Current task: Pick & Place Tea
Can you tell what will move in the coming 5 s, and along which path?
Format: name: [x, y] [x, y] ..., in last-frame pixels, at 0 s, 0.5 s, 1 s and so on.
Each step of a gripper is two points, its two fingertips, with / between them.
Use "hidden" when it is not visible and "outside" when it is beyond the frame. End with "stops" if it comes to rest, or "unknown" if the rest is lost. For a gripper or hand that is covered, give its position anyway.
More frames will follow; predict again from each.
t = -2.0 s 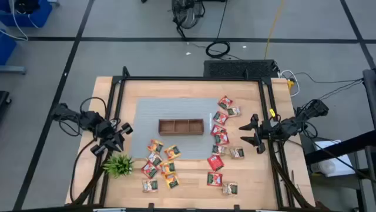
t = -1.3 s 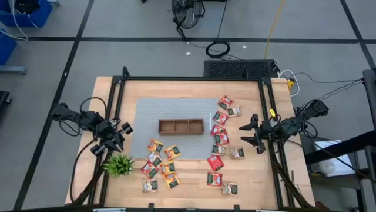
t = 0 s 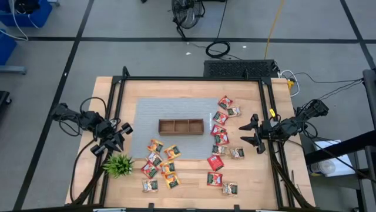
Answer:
robot's left gripper: [122, 151]/[121, 152] [122, 151]/[121, 152] [122, 151]/[121, 152] [122, 151]/[121, 152] [121, 150]/[120, 152] [122, 150]/[121, 151] [129, 153]/[127, 155] [140, 142]/[139, 143] stops
robot's right gripper: [237, 139]/[236, 130] [237, 139]/[236, 130] [237, 139]/[236, 130] [238, 138]/[236, 131] [238, 137]/[237, 130] [238, 138]/[237, 130] [238, 138]/[237, 130] [238, 137]/[237, 130] [240, 118]/[242, 111] [232, 103]/[238, 97] [223, 98]/[228, 94]

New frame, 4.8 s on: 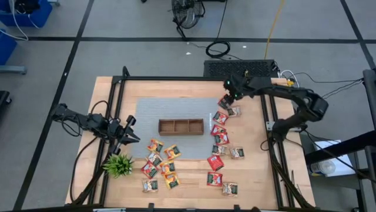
robot's right gripper: [226, 99]/[231, 95] [225, 101]/[230, 97] [225, 103]/[230, 99] [225, 106]/[229, 102] [222, 102]/[226, 96] [231, 108]/[230, 100] [228, 104]/[227, 96] [224, 106]/[224, 98] [228, 110]/[228, 106] [227, 106]/[227, 106] [228, 108]/[229, 100]

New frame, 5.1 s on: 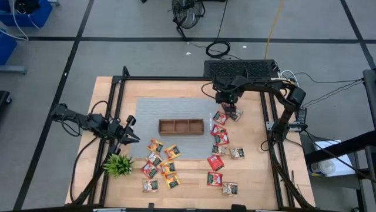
red tea packet: [229, 107] [229, 108] [229, 108] [217, 113] [205, 118] [193, 123] [193, 123] [194, 124] [195, 124] hidden hidden
robot's right gripper: [230, 110]/[230, 100] [231, 111]/[231, 102] [233, 112]/[233, 110] [227, 102]/[227, 102] [201, 116]/[202, 116] [191, 120]/[192, 119] [192, 121]/[192, 120] [190, 122]/[193, 118] [189, 123]/[191, 116] [194, 130]/[190, 124] [193, 125]/[189, 119]

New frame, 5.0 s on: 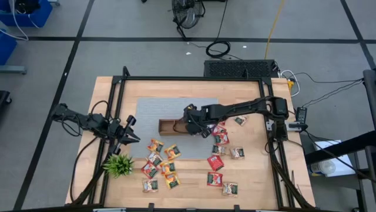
robot's right gripper: [193, 125]/[189, 119] [192, 126]/[188, 120] [192, 125]/[190, 122] [191, 119]/[191, 119] [193, 119]/[193, 119] [197, 117]/[197, 117] [200, 115]/[200, 115] [198, 117]/[198, 117] [197, 118]/[198, 114] [211, 115]/[214, 108] [221, 120]/[225, 113]

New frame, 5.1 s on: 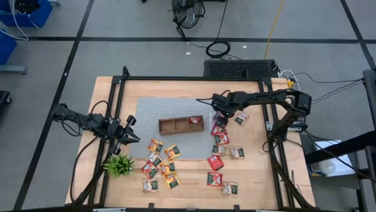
red tea packet: [221, 118] [220, 118] [217, 119] [223, 123] [201, 121] [197, 122] stops
robot's right gripper: [221, 121]/[225, 113] [219, 125]/[223, 117] [225, 125]/[226, 122] [222, 115]/[222, 115] [194, 123]/[194, 123] [192, 122]/[192, 121] [190, 122]/[192, 118] [195, 111]/[197, 105] [201, 118]/[203, 113] [199, 124]/[201, 119] [198, 121]/[198, 120]

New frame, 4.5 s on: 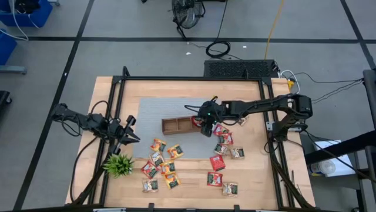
red tea packet: [226, 139] [226, 139] [226, 139] [226, 139] [226, 139] [226, 139] [226, 139] [226, 139] [225, 139] [222, 136] [208, 129]
robot's right gripper: [199, 124]/[201, 119] [198, 121]/[198, 120] [197, 120]/[197, 120] [198, 118]/[198, 117] [198, 119]/[200, 114] [220, 134]/[224, 125] [227, 144]/[229, 134] [224, 142]/[225, 132] [226, 141]/[227, 134] [226, 136]/[226, 136] [204, 128]/[204, 127]

